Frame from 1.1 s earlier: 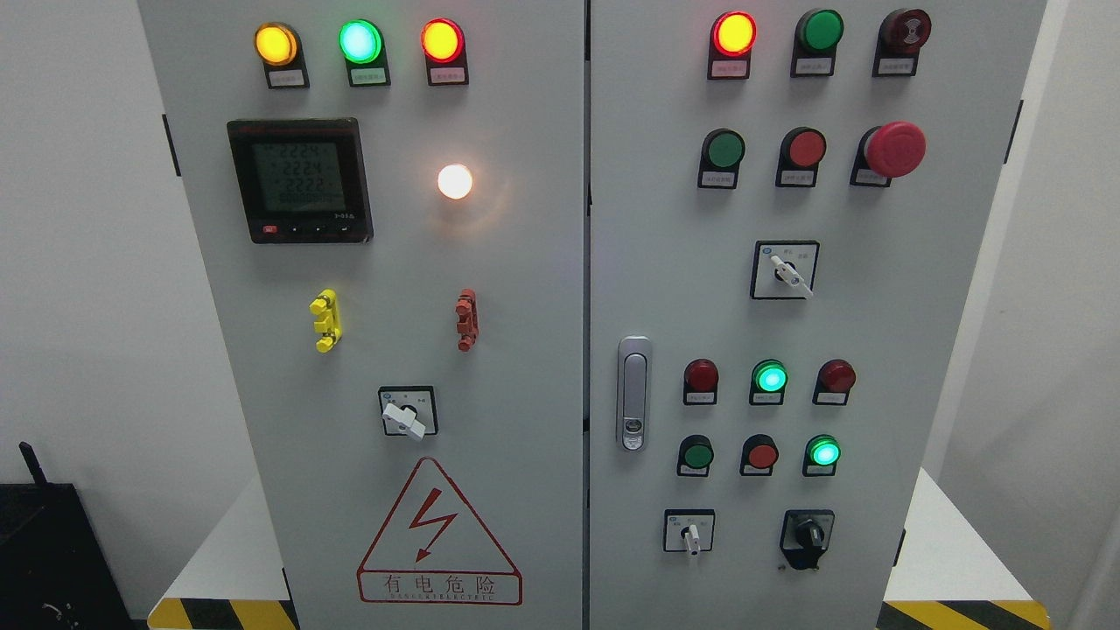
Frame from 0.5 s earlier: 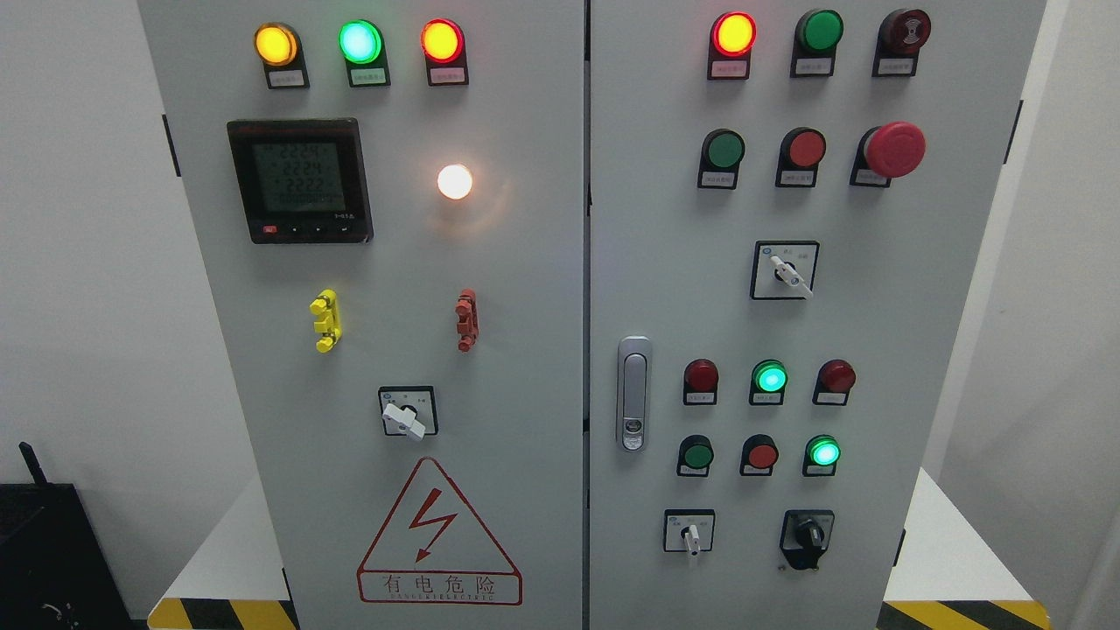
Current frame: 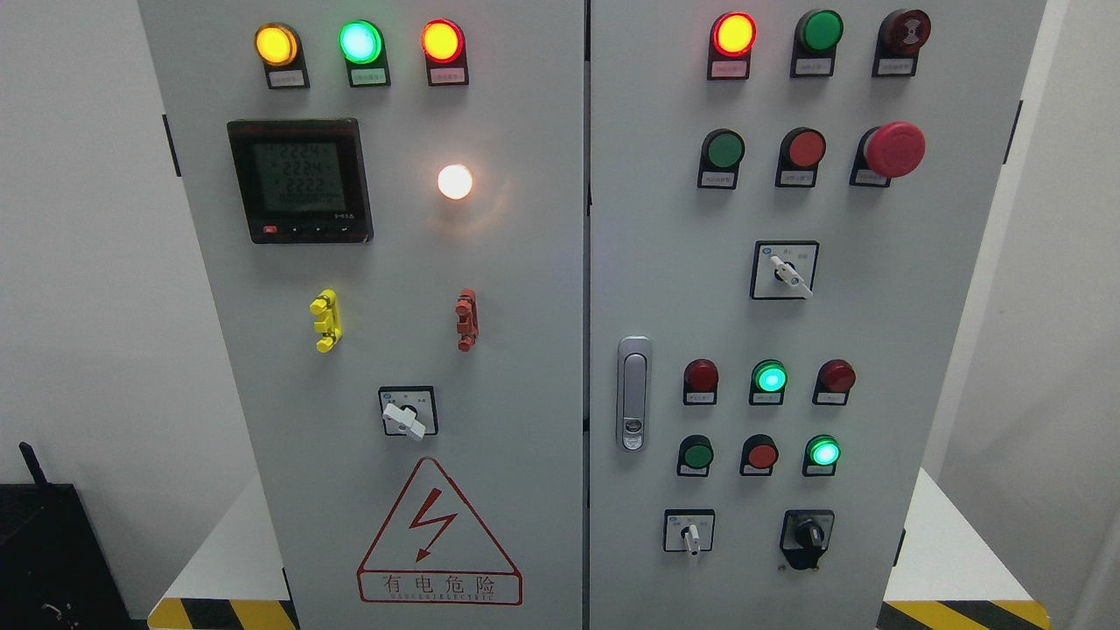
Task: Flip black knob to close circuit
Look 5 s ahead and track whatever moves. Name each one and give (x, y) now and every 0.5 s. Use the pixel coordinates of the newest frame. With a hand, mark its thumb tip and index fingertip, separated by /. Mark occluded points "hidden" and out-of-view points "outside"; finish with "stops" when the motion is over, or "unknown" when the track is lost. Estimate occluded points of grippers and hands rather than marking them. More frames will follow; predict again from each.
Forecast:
five-fingered robot hand: outside outside outside outside outside outside (814, 620)/(886, 598) (788, 598)/(862, 572) (777, 584)/(848, 560) (775, 577)/(844, 552) (782, 562)/(850, 539)

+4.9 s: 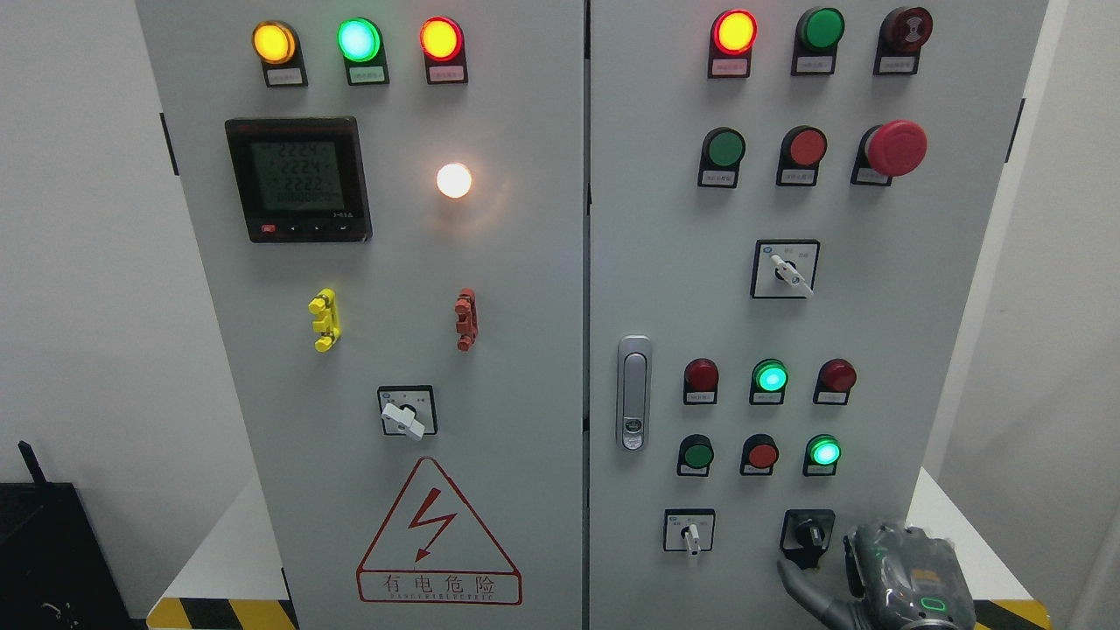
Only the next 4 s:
five-fingered robot hand: (781, 562)/(849, 539) (789, 562)/(857, 541) (798, 562)/(866, 542) (812, 562)/(882, 542) (819, 560)/(889, 544) (813, 559)/(884, 546) (800, 569)/(868, 557) (782, 593)/(849, 578) outside

